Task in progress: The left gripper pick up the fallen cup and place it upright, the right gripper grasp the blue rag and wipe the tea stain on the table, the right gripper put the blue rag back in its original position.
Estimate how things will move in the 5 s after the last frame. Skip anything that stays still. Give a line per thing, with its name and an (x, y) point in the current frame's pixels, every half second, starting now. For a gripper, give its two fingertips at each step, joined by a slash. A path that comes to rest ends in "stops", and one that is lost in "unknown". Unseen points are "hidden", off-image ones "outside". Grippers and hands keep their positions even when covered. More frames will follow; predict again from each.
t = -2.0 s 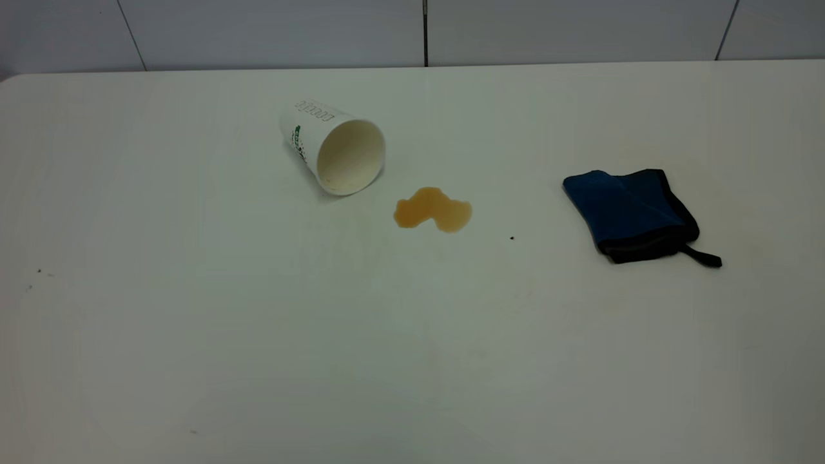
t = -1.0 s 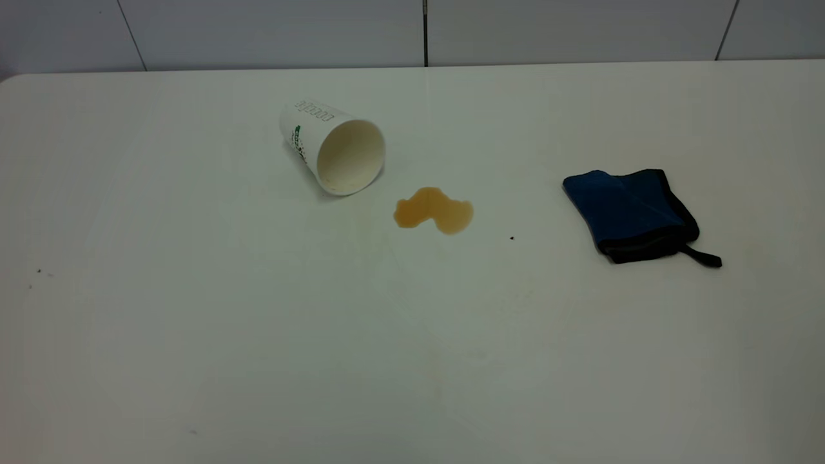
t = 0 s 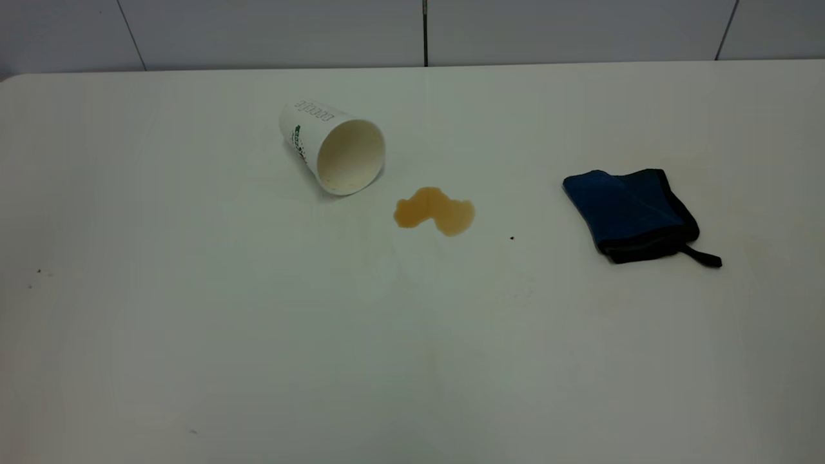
white paper cup: (333, 147) (333, 147) (333, 147) (333, 147) (333, 147) (333, 147) (330, 146) (324, 129) (311, 86) (305, 133) (327, 151)
robot's left gripper: outside outside (275, 43)/(317, 66) (331, 50)/(369, 84) (317, 76)/(354, 110) (311, 103)/(345, 139) (317, 108)/(348, 143) (312, 98)/(328, 114) (295, 56)/(296, 57) (280, 102)/(281, 102) (294, 114)/(295, 114)

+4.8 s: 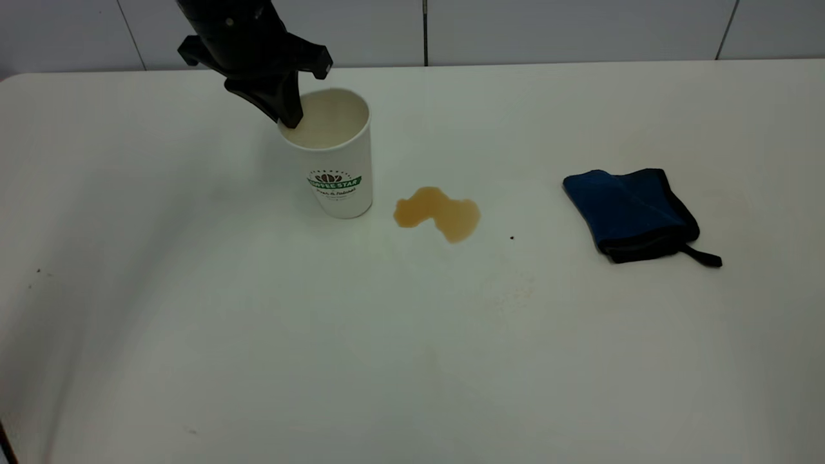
white paper cup: (331, 152) (319, 148) (307, 144) (300, 142) stops
robot's left gripper: (295, 118)/(296, 118) (263, 111)/(265, 111) (255, 106)/(279, 107) outside outside outside outside outside outside stops

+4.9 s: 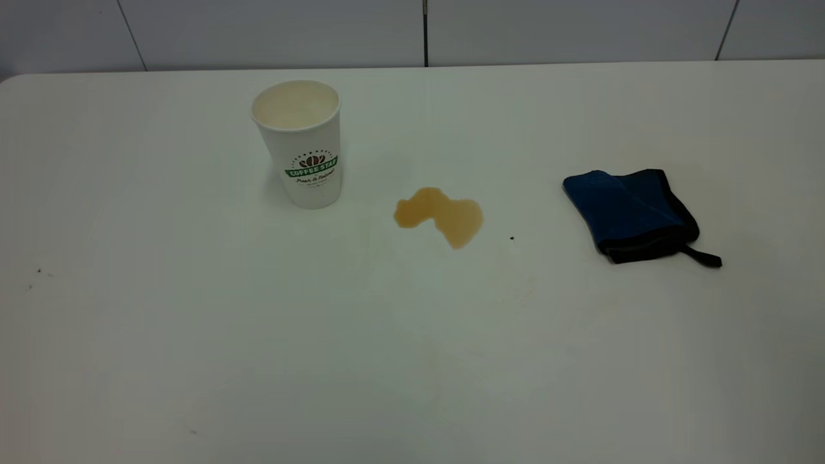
blue rag with black trim: (633, 215) (633, 215) (630, 214) (598, 199) (565, 184) (532, 172) (478, 227) (455, 237) (463, 217) (447, 286) (540, 248)
robot's right gripper: outside (797, 110)/outside (643, 173)/(688, 157) (619, 183)/(657, 166) (620, 205)/(636, 197) (527, 150)/(530, 148) (429, 199)/(432, 197) (480, 210)/(483, 207) (432, 199)/(436, 197) (439, 270)/(442, 267) (627, 193)/(631, 190)

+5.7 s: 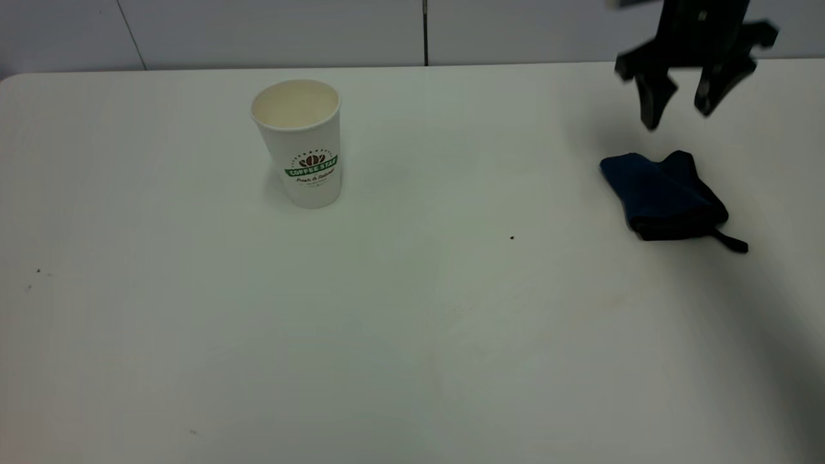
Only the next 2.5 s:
robot's right gripper: (647, 120)/(699, 107) outside outside outside outside outside

